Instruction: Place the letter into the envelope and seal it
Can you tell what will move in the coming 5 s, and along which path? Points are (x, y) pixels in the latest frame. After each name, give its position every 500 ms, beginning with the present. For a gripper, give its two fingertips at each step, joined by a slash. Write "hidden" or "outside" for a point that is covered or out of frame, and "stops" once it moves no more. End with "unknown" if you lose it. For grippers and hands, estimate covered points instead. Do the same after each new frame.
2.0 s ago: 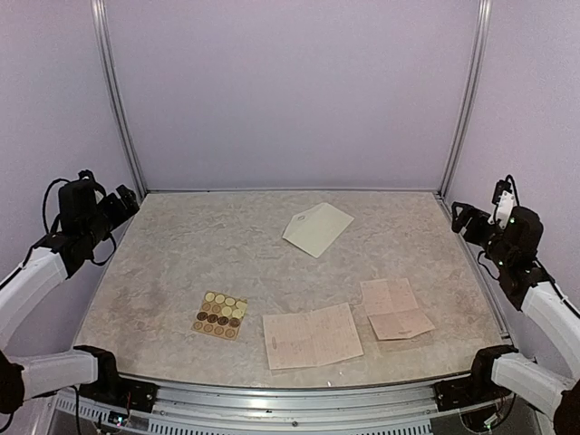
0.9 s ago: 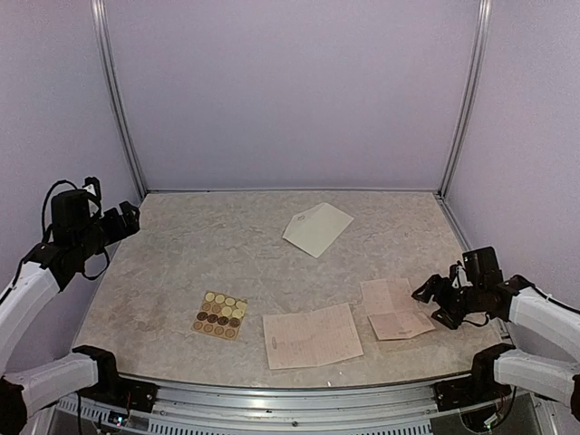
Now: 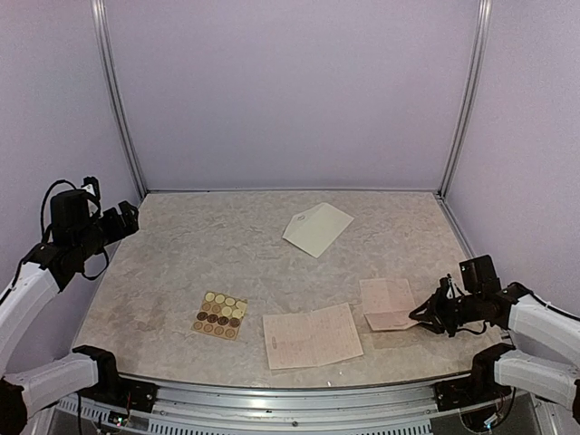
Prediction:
pink and cream letter: (390, 306) (395, 262) (327, 228) (289, 249) (285, 247) (274, 233) (266, 222) (270, 224) (277, 226) (286, 225) (290, 225)
robot's left gripper: (106, 223)/(137, 210) (141, 224)/(172, 216) (219, 228)/(243, 229) (237, 232)/(259, 238) (251, 238)/(252, 238) (232, 223)/(232, 223) (232, 220)/(232, 220) (235, 222)/(236, 222) (235, 226)/(240, 223) (198, 219)/(206, 209) (201, 237)/(211, 227)
robot's right gripper: (411, 315)/(414, 320) (412, 264)/(412, 264) (351, 227)/(351, 227) (327, 242)/(327, 242) (322, 241)/(322, 241) (327, 235)/(339, 233) (317, 225)/(326, 226) (303, 218)/(307, 220) (309, 216)/(309, 216) (323, 216)/(323, 216) (321, 209)/(321, 209)

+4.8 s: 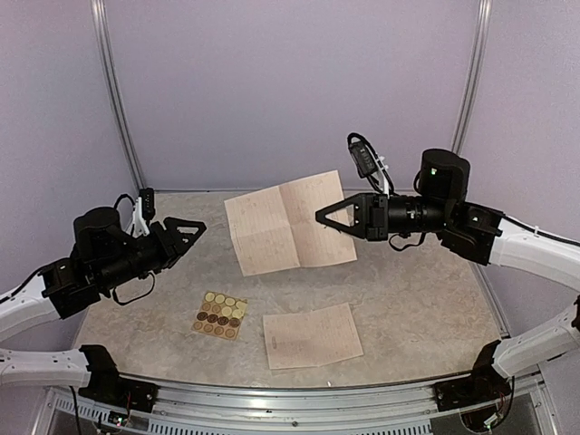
pink and cream letter: (290, 224) (290, 228) (298, 232) (307, 235) (303, 229) (295, 226) (293, 226) (291, 231) (287, 240) (296, 265) (296, 266)
robot's left gripper: (194, 236)/(204, 225) (250, 238)/(256, 239) (277, 239)/(282, 245) (286, 243)/(286, 245) (277, 240)/(277, 240) (269, 238)/(269, 238) (269, 235)/(269, 235) (240, 221)/(243, 222) (246, 223)/(252, 224) (278, 248)/(284, 254) (287, 261)/(287, 261)
robot's right gripper: (317, 216)/(317, 216) (316, 214)/(316, 214) (313, 225)/(313, 225) (313, 225)/(313, 225) (328, 217)/(320, 215) (346, 215)/(331, 209) (315, 243)/(314, 242) (312, 239)/(312, 239) (310, 250)/(310, 250) (307, 260)/(307, 260) (307, 257)/(306, 256)

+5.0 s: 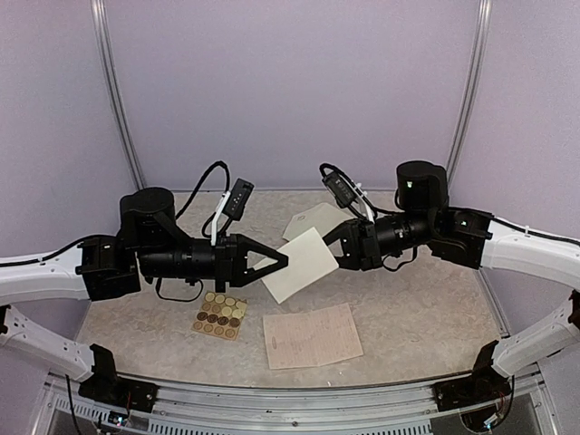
pink and cream letter: (296, 266) (264, 233) (263, 232) (266, 239) (271, 269) (255, 256) (193, 220) (148, 205) stops
cream envelope: (317, 229) (317, 229) (317, 229) (317, 229) (317, 229) (317, 229) (317, 229) (317, 229) (317, 230) (323, 240) (337, 258)
robot's left gripper: (287, 260)/(287, 260) (254, 233)/(254, 233) (252, 227)/(252, 227) (255, 244)/(260, 245) (254, 257)/(262, 263) (261, 259)/(261, 259) (185, 208)/(185, 208) (144, 201)/(145, 201) stops
robot's right gripper: (307, 256)/(307, 255) (322, 224)/(326, 223) (289, 228)/(291, 228) (286, 222)/(286, 222) (287, 249)/(287, 249) (283, 250)/(288, 245) (301, 226)/(322, 223) (300, 224)/(321, 223) (299, 233)/(320, 231) (302, 247)/(322, 245) (333, 280)/(354, 280)

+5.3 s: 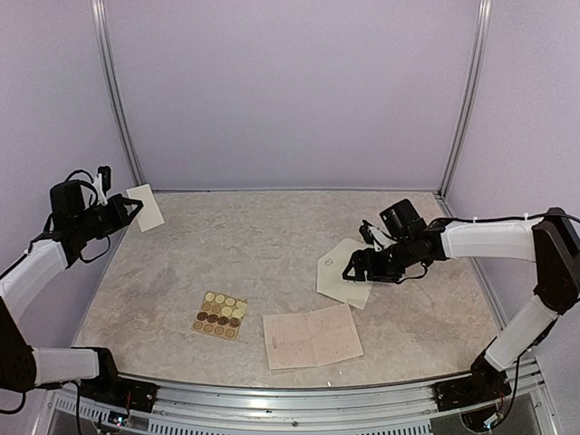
pink and cream letter: (146, 208) (146, 208) (147, 210) (147, 210) (147, 210) (146, 208) (146, 207) (149, 207) (155, 209) (168, 212) (209, 220)
cream envelope: (349, 273) (349, 273) (349, 273) (348, 274) (340, 286) (331, 287) (350, 260) (395, 219) (373, 241) (347, 262) (340, 270)
robot's left gripper: (140, 204)/(141, 203) (141, 204)/(141, 204) (142, 206)/(142, 206) (142, 206)/(142, 206) (142, 206)/(142, 205) (142, 204)/(142, 204) (141, 204)/(142, 203) (145, 203)/(145, 203) (150, 206)/(150, 206) (157, 207)/(158, 207) (211, 207)/(211, 207)
robot's right gripper: (345, 275)/(368, 277) (347, 229)/(365, 231) (343, 223)/(356, 225) (343, 237)/(353, 239) (345, 256)/(352, 258) (347, 266)/(347, 266) (361, 220)/(361, 220) (398, 177)/(398, 177) (351, 219)/(351, 219) (282, 252)/(304, 242) (269, 229)/(290, 222)

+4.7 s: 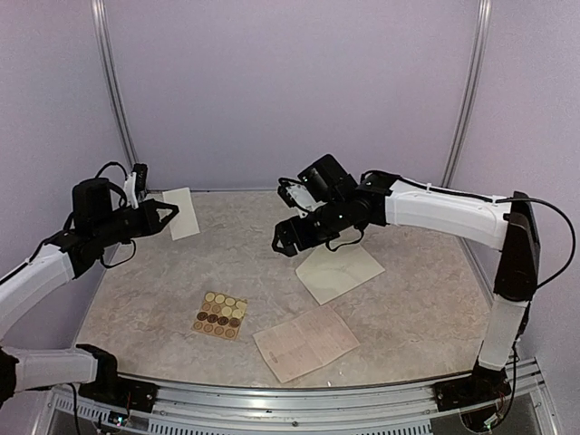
pink and cream letter: (181, 214) (233, 225) (247, 220) (254, 239) (259, 259) (248, 249) (230, 244) (224, 244) (222, 245) (220, 249) (218, 251)
cream envelope: (340, 270) (340, 270) (340, 270) (340, 270) (340, 270) (340, 270) (340, 270) (340, 270) (338, 275) (336, 282) (339, 286)
robot's left gripper: (177, 209)/(177, 209) (227, 218)/(227, 218) (240, 215)/(240, 215) (225, 224)/(235, 224) (232, 240)/(241, 241) (230, 238)/(230, 238) (212, 233)/(212, 233) (206, 234)/(207, 233) (206, 234)/(207, 234) (202, 238)/(202, 238) (200, 241)/(200, 241)
robot's right gripper: (274, 247)/(301, 238) (266, 233)/(280, 227) (258, 240)/(258, 239) (265, 254)/(265, 254) (273, 275)/(273, 275) (282, 258)/(288, 248) (324, 231)/(338, 225) (324, 232)/(337, 226) (323, 246)/(332, 242) (327, 255)/(330, 254) (331, 267)/(332, 267)

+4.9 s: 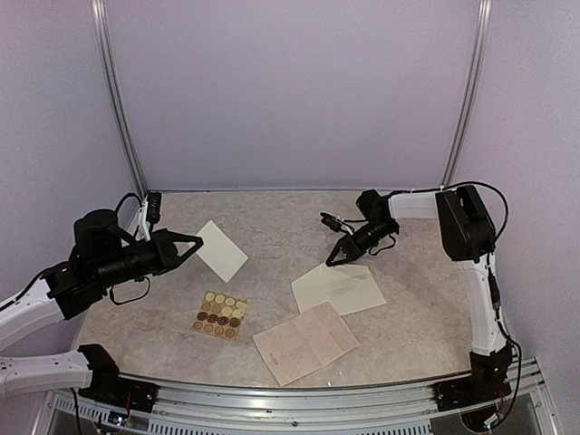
pink and cream letter: (218, 251) (216, 249) (215, 248) (229, 249) (268, 264) (299, 284) (305, 284) (330, 279) (366, 285) (367, 295) (364, 294)
cream envelope: (337, 290) (348, 270) (357, 273) (352, 296) (346, 307) stops
robot's left gripper: (201, 241)/(201, 241) (197, 240)/(197, 240) (194, 238)/(195, 237) (204, 241)/(204, 241) (251, 249)/(251, 249) (286, 272)/(286, 272) (289, 273)/(289, 273) (286, 265)/(299, 267) (307, 280)/(322, 278) (310, 287)/(324, 285) (309, 296)/(322, 295)
robot's right gripper: (329, 264)/(331, 263) (343, 244)/(343, 244) (372, 238)/(372, 238) (373, 267)/(386, 275) (344, 241)/(361, 239) (316, 273)/(312, 266) (308, 277)/(307, 276) (338, 247)/(338, 247) (372, 275)/(372, 275) (375, 287)/(375, 287) (371, 290)/(371, 290)

